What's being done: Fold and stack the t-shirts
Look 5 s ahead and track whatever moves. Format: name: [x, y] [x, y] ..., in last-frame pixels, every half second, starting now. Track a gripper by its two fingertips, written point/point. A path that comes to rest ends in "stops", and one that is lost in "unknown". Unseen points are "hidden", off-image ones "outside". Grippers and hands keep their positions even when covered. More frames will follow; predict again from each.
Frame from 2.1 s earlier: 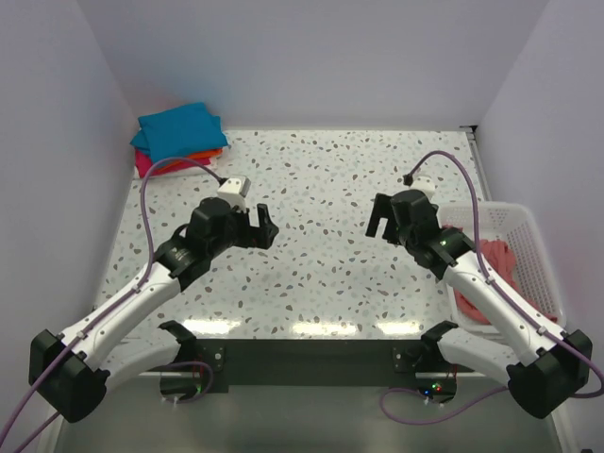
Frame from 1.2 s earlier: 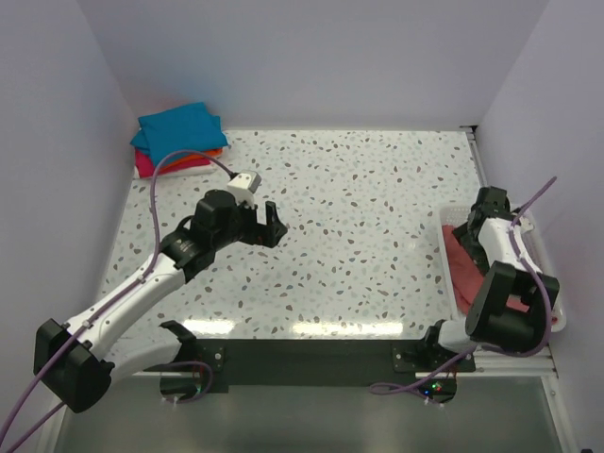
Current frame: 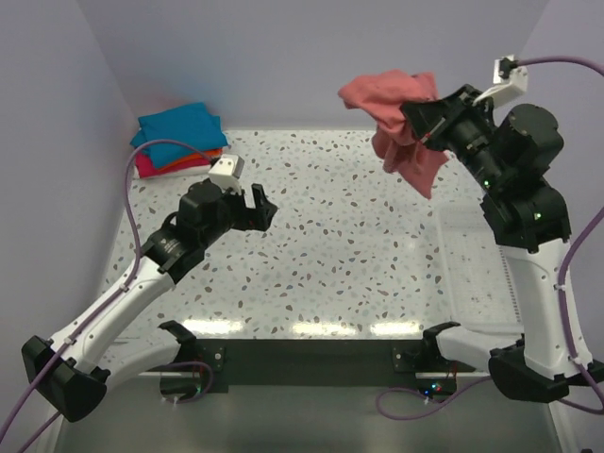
salmon-red t-shirt: [401, 125] [320, 227] [319, 227] [319, 227] [321, 227] [311, 227] [298, 228] [301, 195] [297, 137] [293, 197] [298, 213]
robot's left gripper: [244, 202]/[275, 207] [239, 212]/[269, 213] [244, 257]/[267, 255] [243, 256]/[267, 252] [257, 244]/[257, 244] [242, 207]/[242, 207] [177, 163]/[177, 163] [187, 135]/[187, 135] [137, 76]/[137, 76] [190, 113]/[201, 107] [217, 199]/[235, 189]
robot's right gripper: [406, 104]/[406, 104] [378, 173]/[400, 183] [342, 252]/[363, 253] [345, 251]/[362, 251] [354, 245]/[354, 245] [379, 211]/[379, 211] [442, 169]/[442, 169] [416, 137]/[416, 137] [448, 109]/[448, 109] [414, 162]/[414, 162] [396, 175]/[416, 183]

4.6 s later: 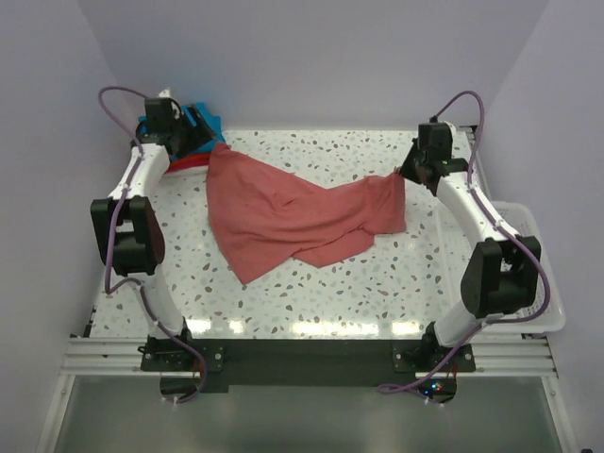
salmon-red t-shirt: [295, 212] [298, 213] [300, 213] [299, 211] [298, 210] [287, 216] [284, 219] [283, 219] [290, 218] [286, 197] [285, 180]
robot's left gripper: [197, 146]/[216, 134] [223, 224]/[237, 216] [234, 271]/[248, 264] [237, 275]/[248, 269] [220, 248]/[220, 248] [180, 225]/[180, 225] [183, 222]/[183, 222] [188, 218]/[188, 218] [182, 191]/[182, 191] [131, 106]/[131, 106] [167, 72]/[167, 72]
robot's right gripper: [404, 170]/[407, 172] [398, 177]/[418, 185] [400, 188]/[420, 197] [400, 191]/[420, 200] [399, 197]/[419, 206] [391, 218]/[410, 226] [384, 247]/[404, 256] [388, 263]/[397, 268] [398, 217]/[398, 217] [481, 116]/[481, 116] [446, 55]/[446, 55]

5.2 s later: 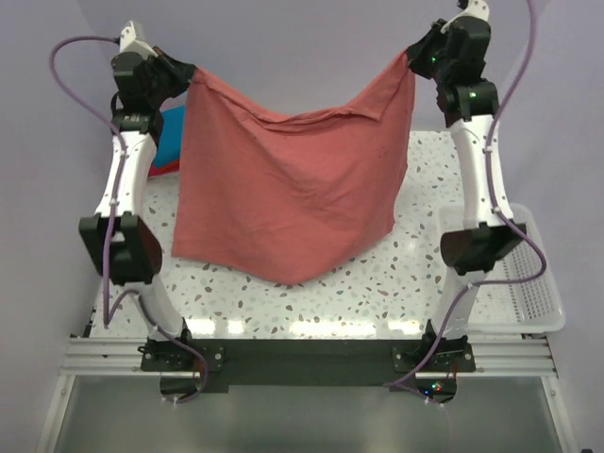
salmon-red t-shirt: [291, 181] [322, 82] [328, 119] [322, 202] [319, 206] [319, 200] [319, 197] stops
robot's left gripper: [193, 66]/[193, 66] outside [201, 104]/[201, 104] [203, 222]/[203, 222] [201, 225]/[201, 225] [203, 207]/[203, 207] [205, 200]/[205, 200] [210, 188]/[211, 188] [192, 193]/[205, 180] [206, 222]/[219, 208] [206, 225]/[219, 213]
robot's right gripper: [412, 48]/[412, 48] outside [445, 117]/[445, 117] [421, 253]/[421, 253] [410, 242]/[410, 242] [408, 216]/[408, 216] [419, 207]/[419, 207] [417, 202]/[417, 202] [397, 192]/[411, 201] [376, 224]/[388, 230] [374, 228]/[376, 229]

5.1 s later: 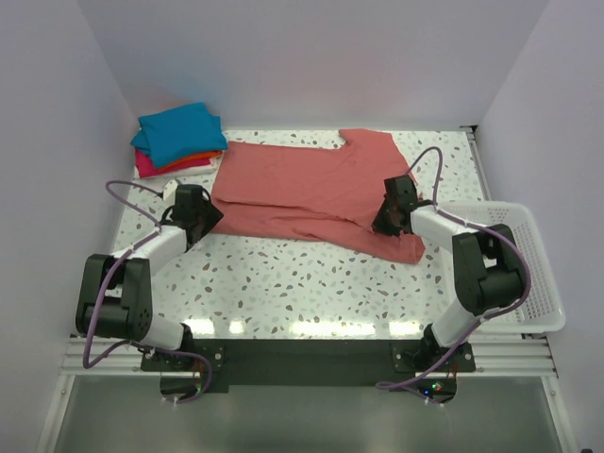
salmon-red t-shirt: [319, 195] [319, 195] [319, 195] [319, 195] [317, 197] [306, 204] [304, 211] [302, 226] [302, 231] stops
robot's left gripper: [207, 226]/[218, 214] [205, 226]/[215, 216] [199, 235]/[212, 222] [203, 230]/[212, 220] [201, 226]/[202, 226] [185, 233]/[186, 232] [183, 240]/[183, 239] [179, 268]/[182, 264] [162, 218]/[180, 200] [194, 178]/[210, 171] [201, 172]/[212, 169]
robot's right gripper: [375, 228]/[375, 228] [365, 189]/[365, 189] [359, 183]/[378, 189] [386, 236]/[406, 245] [389, 252]/[412, 263] [389, 258]/[403, 265] [410, 257]/[410, 257] [412, 266]/[414, 267] [396, 205]/[420, 217] [373, 154]/[390, 160] [368, 148]/[383, 153]

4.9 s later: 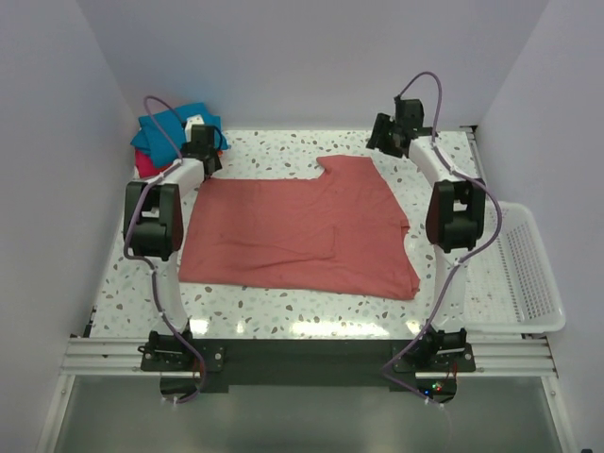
salmon-red t-shirt: [302, 232] [302, 232] [302, 232] [302, 232] [302, 231] [303, 231] [303, 230] [303, 229] [303, 229] [303, 229] [302, 244]
robot's left gripper: [200, 168]/[211, 164] [202, 176]/[212, 173] [206, 174]/[211, 173] [208, 174]/[208, 174] [205, 170]/[205, 170] [201, 170]/[208, 168] [202, 175]/[210, 173] [207, 177]/[209, 176] [208, 175]/[208, 175] [204, 178]/[204, 178] [198, 203]/[198, 203]
robot's right gripper: [369, 146]/[384, 151] [366, 156]/[382, 160] [365, 156]/[377, 159] [364, 160]/[364, 160] [370, 152]/[370, 152] [375, 148]/[375, 148] [376, 150]/[376, 150] [378, 152]/[378, 152] [382, 152]/[382, 152] [393, 157]/[393, 157] [400, 197]/[400, 197]

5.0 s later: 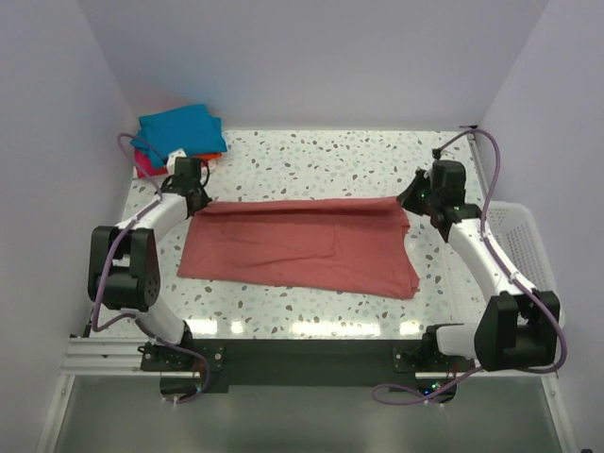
robot's left gripper: [198, 203]/[198, 203] [194, 233]/[196, 232] [205, 225]/[214, 218] [223, 226]/[231, 221] [225, 225]/[233, 221] [225, 226]/[233, 221] [225, 232]/[232, 228] [241, 232]/[250, 229] [306, 232]/[315, 233] [342, 245]/[350, 249] [331, 260]/[338, 264]
robot's right gripper: [400, 198]/[400, 198] [396, 248]/[400, 250] [376, 233]/[391, 238] [352, 225]/[366, 227] [343, 225]/[350, 225] [349, 224]/[349, 224] [335, 261]/[336, 261] [347, 245]/[366, 245] [375, 246]/[382, 247] [377, 269]/[378, 269] [376, 274]/[377, 274]

